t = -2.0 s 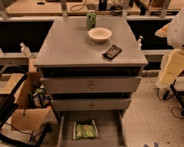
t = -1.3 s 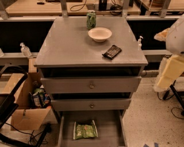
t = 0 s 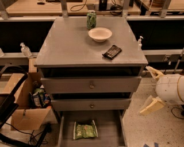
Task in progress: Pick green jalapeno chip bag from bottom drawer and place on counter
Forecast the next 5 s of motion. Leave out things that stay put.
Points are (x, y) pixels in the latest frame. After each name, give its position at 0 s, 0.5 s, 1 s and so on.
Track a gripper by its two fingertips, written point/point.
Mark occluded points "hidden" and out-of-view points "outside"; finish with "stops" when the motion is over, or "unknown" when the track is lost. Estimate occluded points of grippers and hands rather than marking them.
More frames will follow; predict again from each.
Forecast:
robot gripper with yellow fingers: (146, 67)/(139, 114) (143, 71)/(137, 116) (138, 80)/(130, 121) (132, 91)/(121, 128) (126, 98)/(115, 132) (121, 102)/(111, 134) (116, 106)/(106, 137) (108, 112)/(100, 140) (107, 110)/(99, 138) (102, 111)/(96, 136) (101, 117)/(95, 139)

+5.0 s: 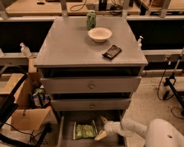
green jalapeno chip bag: (85, 131) (85, 131) (84, 132) (82, 134) (80, 132) (80, 132) (80, 133) (82, 131) (88, 125) (87, 127) (86, 128)
robot gripper with yellow fingers: (101, 117)/(95, 139) (100, 117)/(94, 140) (93, 120)/(88, 142) (86, 122)/(83, 142) (84, 122)/(80, 136) (82, 125)/(80, 135) (82, 127)/(80, 136) (83, 126)/(81, 134) (89, 121)/(87, 128) (88, 122)/(85, 130) (87, 123)/(84, 131)

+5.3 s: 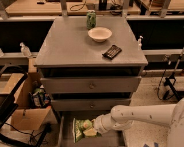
green jalapeno chip bag: (86, 129) (85, 128) (83, 124) (81, 118) (80, 112) (79, 109) (79, 94) (78, 72) (73, 57) (67, 48) (66, 40)
robot gripper with yellow fingers: (86, 123)/(83, 132) (86, 122)/(83, 131) (84, 118)/(80, 127) (82, 112)/(78, 122) (81, 107)/(77, 116) (81, 104)/(77, 112) (81, 89)/(76, 98) (77, 67)/(74, 75) (71, 53)/(69, 60) (66, 44)/(65, 50) (64, 36)/(63, 43)

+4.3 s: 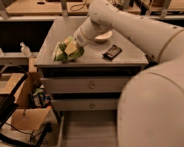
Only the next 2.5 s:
green jalapeno chip bag: (68, 51) (66, 43) (64, 35) (63, 30) (63, 30) (71, 42)
robot gripper with yellow fingers: (67, 46)/(66, 52) (65, 39)/(63, 45) (62, 32)/(61, 38) (61, 27)/(60, 33) (61, 28)/(60, 34) (61, 22)/(57, 36)

